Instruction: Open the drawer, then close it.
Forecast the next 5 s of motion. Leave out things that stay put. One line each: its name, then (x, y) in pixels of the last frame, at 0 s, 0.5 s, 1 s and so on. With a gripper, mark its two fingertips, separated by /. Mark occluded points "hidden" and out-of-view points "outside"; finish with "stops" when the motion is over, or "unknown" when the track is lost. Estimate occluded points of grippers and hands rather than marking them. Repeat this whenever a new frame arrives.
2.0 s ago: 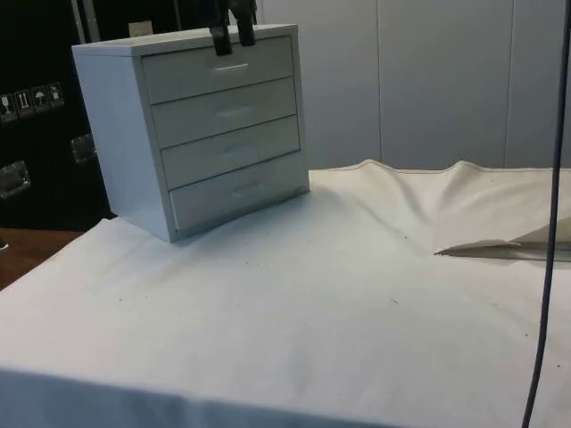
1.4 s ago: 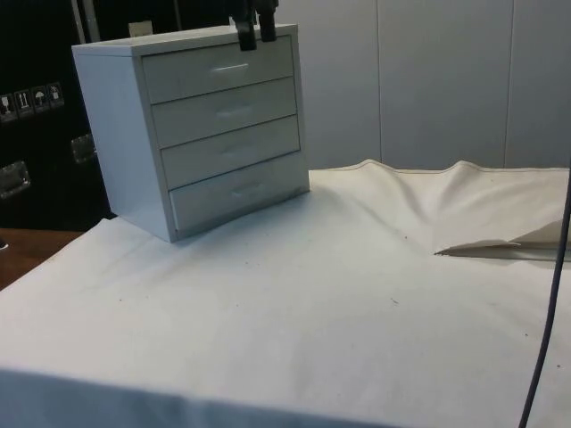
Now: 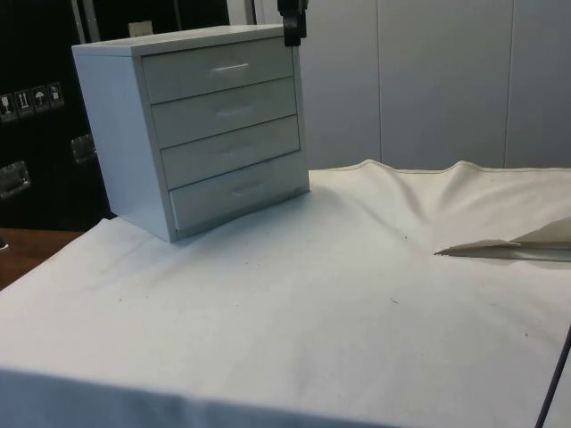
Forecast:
robot gripper: (292, 45)/(299, 37) (295, 45)/(294, 36) (298, 44)/(291, 36) (302, 43)/(287, 36) (307, 45)/(285, 39) (310, 50)/(283, 43) (306, 53)/(276, 42) (301, 55)/(269, 38) (299, 60)/(266, 40) (301, 70)/(268, 47) (299, 77)/(267, 51)

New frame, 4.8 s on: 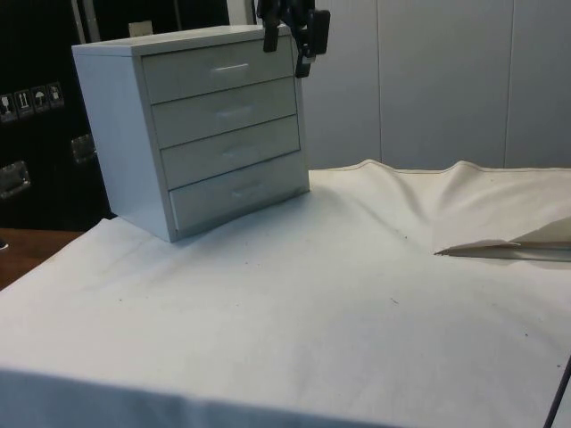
robot gripper: (302, 76)/(269, 51) (295, 79)/(264, 51) (288, 81)/(258, 50) (278, 80)/(250, 46) (269, 80)/(242, 42) (262, 81)/(237, 40) (256, 88)/(233, 46) (251, 95)/(228, 53) (251, 98)/(229, 56) (249, 100)/(228, 58) (247, 104)/(227, 62)

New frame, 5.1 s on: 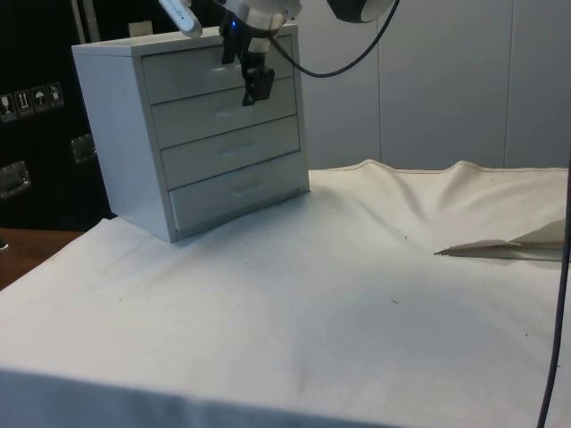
white drawer with handle: (218, 69) (218, 69) (218, 69) (218, 69) (218, 70) (218, 70) (219, 70) (225, 71) (232, 72) (239, 73) (244, 75)
robot gripper: (247, 104)/(227, 62) (248, 104)/(228, 63) (248, 104)/(228, 63) (246, 103)/(229, 65) (238, 92)/(232, 75) (235, 83)/(233, 75) (237, 83)/(235, 75) (247, 84)/(246, 76) (261, 84)/(259, 76) (272, 86)/(270, 78) (281, 89)/(279, 81)

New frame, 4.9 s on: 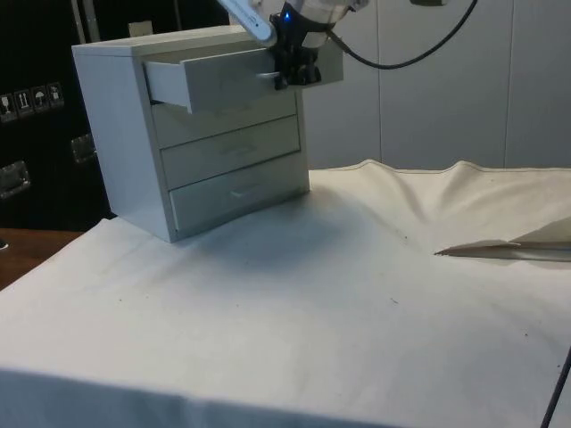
white drawer with handle: (244, 75) (247, 77) (251, 76) (252, 76) (252, 74) (252, 71) (251, 80) (249, 93) stops
robot gripper: (280, 88)/(277, 80) (286, 90)/(284, 82) (295, 89)/(292, 81) (298, 88)/(295, 80) (296, 84)/(294, 76) (295, 80)/(292, 72) (299, 87)/(289, 62) (305, 98)/(285, 49) (306, 100)/(285, 48) (317, 107)/(295, 53) (328, 113)/(305, 59)

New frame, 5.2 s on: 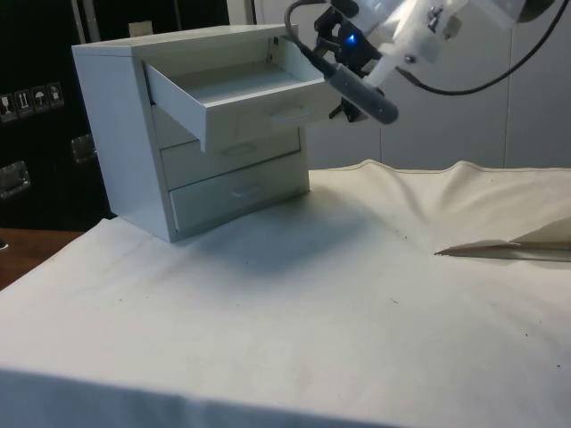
robot gripper: (332, 116)/(309, 61) (344, 131)/(320, 74) (344, 145)/(319, 89) (340, 159)/(315, 105) (340, 163)/(313, 111) (338, 162)/(312, 110) (334, 158)/(312, 114) (323, 147)/(314, 131) (317, 137)/(314, 133) (310, 128)/(306, 125) (304, 120)/(300, 117)

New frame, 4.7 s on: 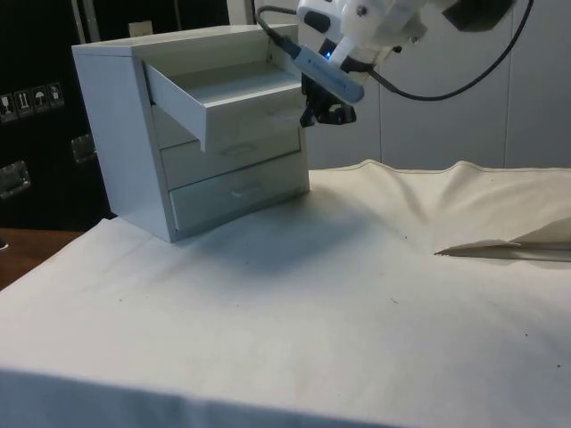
white drawer with handle: (249, 95) (249, 95) (249, 95) (249, 94) (248, 92) (247, 90) (245, 87) (244, 84) (242, 81) (239, 78) (237, 75)
robot gripper: (307, 125)/(303, 121) (302, 117)/(298, 114) (295, 109)/(291, 106) (290, 99)/(286, 96) (287, 94)/(284, 90) (285, 90)/(281, 86) (281, 86)/(277, 82) (277, 80)/(274, 75) (273, 73)/(269, 68) (269, 67)/(265, 62) (264, 62)/(261, 57)

